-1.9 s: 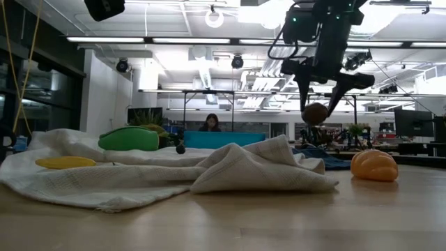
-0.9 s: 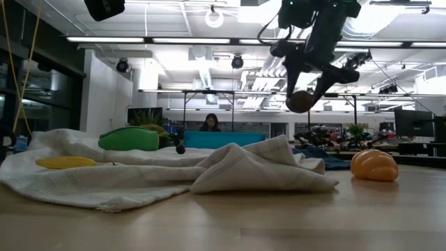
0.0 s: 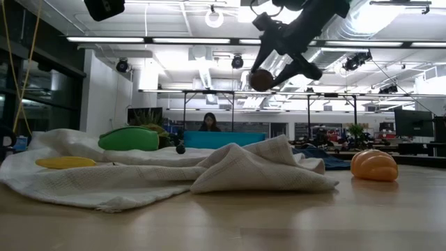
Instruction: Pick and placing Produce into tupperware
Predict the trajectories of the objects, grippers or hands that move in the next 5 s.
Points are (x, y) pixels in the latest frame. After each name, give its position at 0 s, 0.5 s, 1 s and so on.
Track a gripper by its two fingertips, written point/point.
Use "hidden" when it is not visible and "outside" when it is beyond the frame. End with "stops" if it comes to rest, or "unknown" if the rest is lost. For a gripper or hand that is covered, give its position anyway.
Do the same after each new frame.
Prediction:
brown kiwi: (261, 80) (254, 73) (243, 81) (233, 90) (224, 98) (224, 108) (224, 119) (224, 127) hidden hidden hidden
robot's right gripper: (253, 73)/(267, 87) (246, 66)/(259, 81) (240, 60)/(252, 75) (228, 77)/(239, 91) (215, 95)/(229, 105) (214, 112)/(229, 119) (217, 124)/(232, 130) (214, 123)/(232, 130) (210, 120)/(228, 129) (207, 118)/(225, 128) (206, 102)/(223, 112)

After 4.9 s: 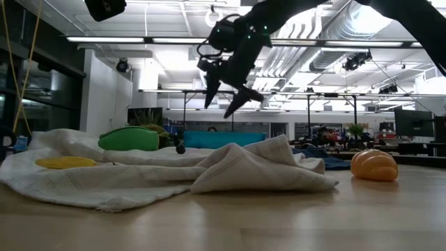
robot's left gripper: (126, 9)/(125, 4) (126, 9)/(125, 4) (124, 10)/(123, 5) (123, 12)/(121, 7) (123, 11)/(121, 7) (123, 12)/(122, 7) (124, 12)/(123, 8) (127, 15)/(126, 10) (127, 19)/(126, 15) (129, 25)/(128, 22) (129, 24)/(128, 21)
robot's right gripper: (205, 108)/(222, 118) (215, 93)/(232, 100) (220, 93)/(237, 99) (230, 74)/(246, 80) (243, 65)/(258, 70) (260, 65)/(276, 70) (287, 56)/(305, 71) (294, 54)/(314, 71) (294, 52)/(315, 71) (293, 53)/(317, 71) (288, 49)/(312, 69)

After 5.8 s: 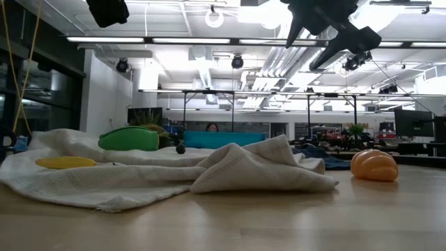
robot's left gripper: (126, 25)/(125, 21) (124, 25)/(122, 21) (121, 24)/(120, 20) (117, 21)/(115, 17) (115, 20)/(113, 15) (115, 20)/(113, 15) (115, 20)/(113, 15) (115, 19)/(113, 15) (115, 20)/(113, 15) (113, 22)/(110, 17) (110, 24)/(108, 19)
robot's right gripper: (289, 49)/(314, 68) (290, 49)/(315, 68) (290, 49)/(315, 68) (290, 49)/(315, 68) (290, 49)/(315, 68) (290, 49)/(315, 68) (290, 49)/(315, 68) (318, 65)/(348, 79) (330, 75)/(367, 85) (347, 92)/(390, 98) (346, 97)/(392, 102)

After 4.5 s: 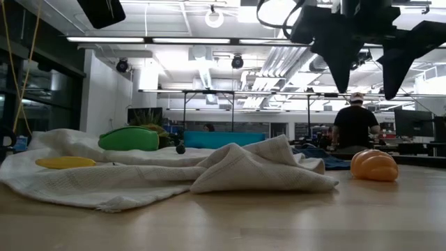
robot's left gripper: (113, 22)/(110, 17) (110, 24)/(108, 19) (109, 24)/(106, 20) (105, 27)/(103, 22) (104, 28)/(102, 23) stops
robot's right gripper: (347, 92)/(390, 98) (346, 97)/(392, 102) (356, 102)/(405, 105) (362, 132)/(410, 131) (354, 157)/(400, 156) (349, 172)/(395, 172) (353, 172)/(399, 172) (354, 172)/(400, 172) (357, 172)/(395, 172) stops

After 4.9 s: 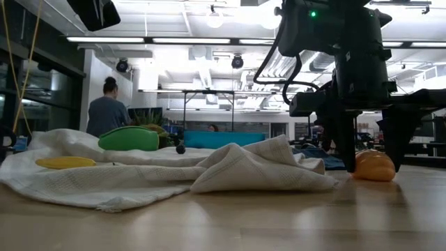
orange segmented toy fruit: (373, 166) (372, 162) (371, 158) (362, 136) (352, 113) (326, 96) (295, 81) (275, 76) (263, 79) (251, 79) (238, 75)
robot's left gripper: (102, 29)/(99, 25) (102, 29)/(99, 25) (102, 29)/(99, 25) (102, 29)/(99, 25) (102, 29)/(99, 25) (102, 29)/(99, 25) (102, 29)/(100, 25) (105, 28)/(104, 23) (111, 29)/(111, 25) (118, 34)/(119, 30) (121, 36)/(123, 33)
robot's right gripper: (358, 172)/(395, 172) (358, 172)/(395, 172) (356, 164)/(393, 165) (346, 147)/(381, 149) (340, 121)/(372, 122) (303, 87)/(330, 92) (277, 76)/(299, 83) (267, 78)/(285, 85) (255, 79)/(270, 87) (244, 76)/(256, 87) (230, 70)/(240, 83)

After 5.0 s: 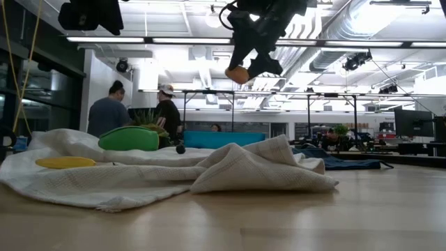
orange segmented toy fruit: (238, 75) (229, 89) (226, 101) (224, 108) (221, 117) (219, 122) (226, 125) (228, 125) hidden hidden hidden
robot's right gripper: (230, 70)/(240, 83) (222, 85)/(233, 96) (218, 100)/(228, 110) (217, 103)/(228, 113) (213, 116)/(224, 126) (211, 121)/(223, 128) (217, 125)/(229, 131) (219, 126)/(231, 131) (218, 125)/(231, 131) (212, 105)/(225, 113) (227, 92)/(238, 96)

